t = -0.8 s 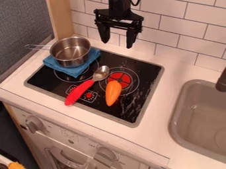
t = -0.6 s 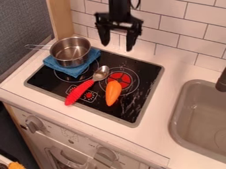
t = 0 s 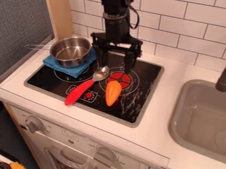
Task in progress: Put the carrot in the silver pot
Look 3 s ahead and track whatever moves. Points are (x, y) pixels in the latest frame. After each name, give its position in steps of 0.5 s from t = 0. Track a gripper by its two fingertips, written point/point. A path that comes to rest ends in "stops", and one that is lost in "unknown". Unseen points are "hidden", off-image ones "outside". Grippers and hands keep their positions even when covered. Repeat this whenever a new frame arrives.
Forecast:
orange toy carrot: (113, 92) (113, 92) (113, 92) (115, 83) (110, 39) (88, 37) (81, 41)
black robot gripper: (103, 67)/(127, 73) (102, 83)/(126, 89) (102, 91)/(124, 97) (106, 81)/(123, 86) (101, 38)/(118, 41) (79, 37)/(96, 38) (72, 41)/(89, 42)

